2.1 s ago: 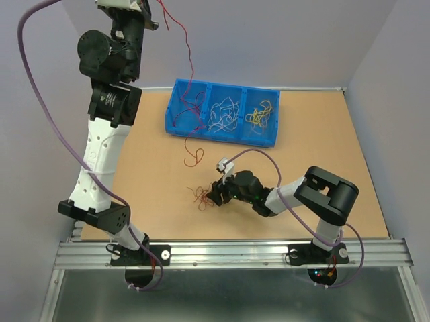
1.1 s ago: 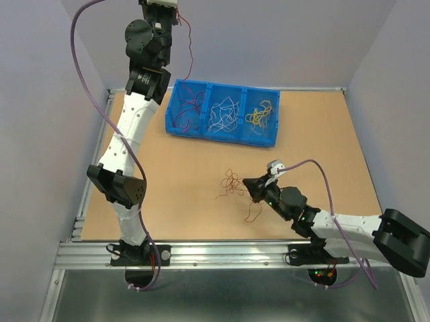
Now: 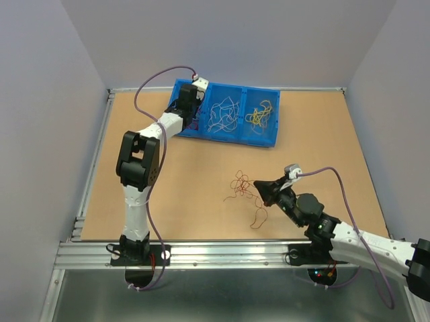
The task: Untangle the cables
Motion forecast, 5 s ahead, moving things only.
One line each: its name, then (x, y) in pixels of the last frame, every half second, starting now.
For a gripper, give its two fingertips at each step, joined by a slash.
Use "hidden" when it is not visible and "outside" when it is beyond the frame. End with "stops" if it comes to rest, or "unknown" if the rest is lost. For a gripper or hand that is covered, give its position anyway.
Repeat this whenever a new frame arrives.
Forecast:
thin red cable: (240, 186) (240, 187) (240, 191) (240, 187) (238, 178) (234, 171) (231, 170) (227, 170) (202, 130) (180, 114) (183, 111)
thin dark red cable: (254, 204) (254, 205) (255, 206) (253, 205) (245, 191) (239, 183) (237, 183) (243, 182) (268, 160) (286, 159) (274, 166)
robot's left gripper: (188, 107)/(188, 107) (184, 92)/(204, 102) (246, 167)/(246, 185) (246, 179)/(246, 179) (245, 168)/(245, 168) (233, 153)/(233, 153) (236, 162)/(236, 162) (237, 168)/(237, 168) (181, 115)/(181, 115) (168, 105)/(168, 105) (186, 81)/(188, 81)
robot's right gripper: (254, 181)/(254, 181) (253, 182)/(253, 182) (252, 183)/(252, 183) (246, 190)/(259, 182) (239, 200)/(251, 192) (247, 183)/(252, 181) (239, 193)/(254, 181) (245, 185)/(245, 185) (298, 163)/(298, 163) (292, 168)/(292, 168) (285, 168)/(285, 168)

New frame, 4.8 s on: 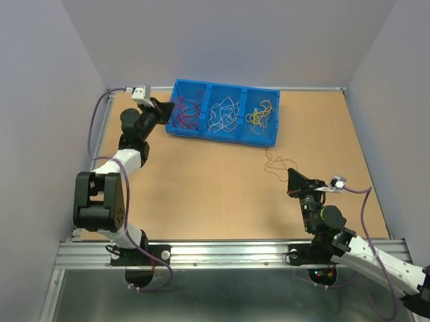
thin dark red cable: (278, 165) (269, 169) (259, 172) (244, 186) (249, 185) (253, 184) (253, 182) (249, 174) (239, 156) (223, 116) (201, 101)
robot's left gripper: (173, 103)/(173, 103) (173, 92)/(192, 94) (169, 98)/(192, 107) (230, 141)/(238, 165) (246, 164)/(248, 187) (251, 169)/(251, 190) (250, 160)/(247, 183) (250, 177)/(245, 196) (250, 180)/(250, 180) (216, 119)/(216, 119) (191, 95)/(193, 95)
robot's right gripper: (288, 168)/(288, 168) (282, 169)/(282, 169) (272, 174)/(272, 174) (252, 186)/(252, 186) (255, 180)/(255, 180) (257, 178)/(257, 178) (258, 177)/(258, 177) (260, 176)/(260, 176) (256, 179)/(264, 173) (262, 177)/(275, 168) (263, 178)/(276, 169)

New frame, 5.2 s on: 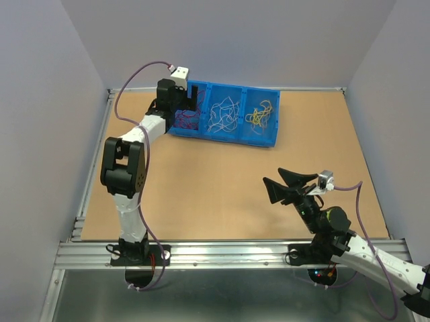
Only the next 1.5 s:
robot's left gripper: (177, 95)/(196, 99) (164, 82)/(187, 89) (161, 140)/(182, 149) (166, 142)/(186, 157)
robot's right gripper: (262, 178)/(276, 169) (262, 178)/(276, 169) (269, 173)/(283, 166) (274, 169)/(288, 165)

